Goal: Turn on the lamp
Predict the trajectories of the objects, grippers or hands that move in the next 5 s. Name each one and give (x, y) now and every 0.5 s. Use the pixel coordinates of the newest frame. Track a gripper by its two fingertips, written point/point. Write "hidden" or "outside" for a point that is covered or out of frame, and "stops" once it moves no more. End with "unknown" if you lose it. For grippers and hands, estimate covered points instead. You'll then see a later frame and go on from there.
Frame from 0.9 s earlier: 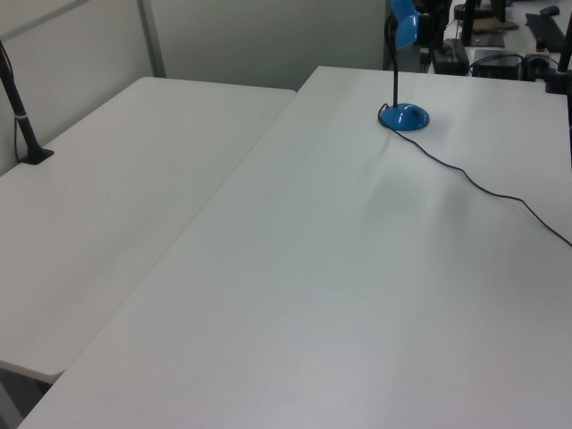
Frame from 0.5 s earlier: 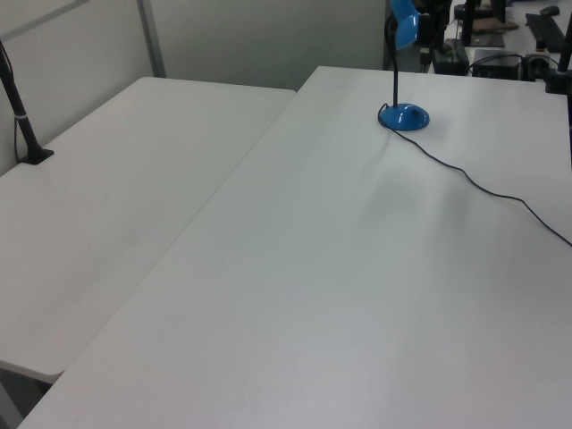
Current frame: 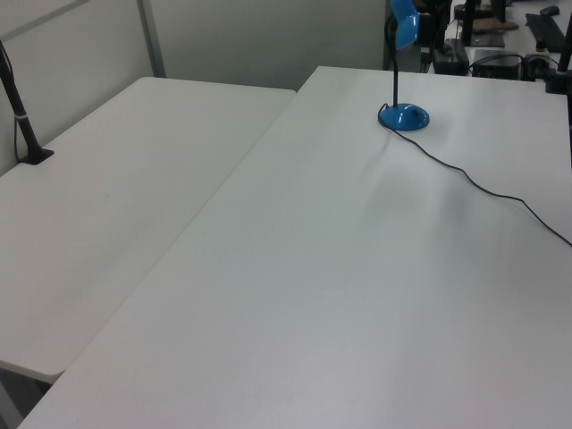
gripper: (439, 49)/(427, 63) (441, 50)/(430, 62) (428, 67)/(427, 68) (419, 95)/(418, 95) (409, 111)/(409, 111) (417, 96)/(417, 96) (418, 103)/(418, 104) (418, 105)/(418, 105) (415, 109)/(414, 109) (412, 109)/(412, 109) (409, 102)/(409, 102)

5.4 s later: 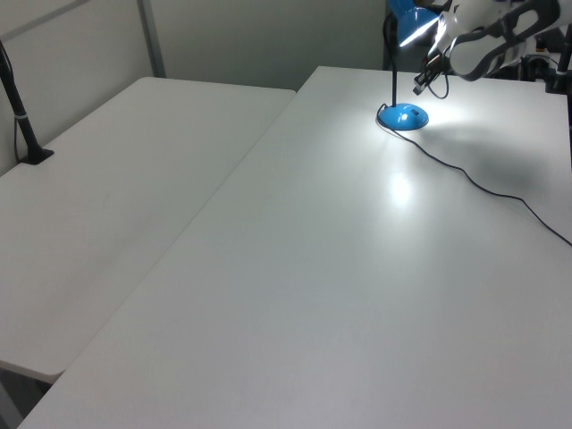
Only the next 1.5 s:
gripper: (417, 92)/(417, 92) (428, 89)/(427, 89) (439, 65)/(437, 66) unknown

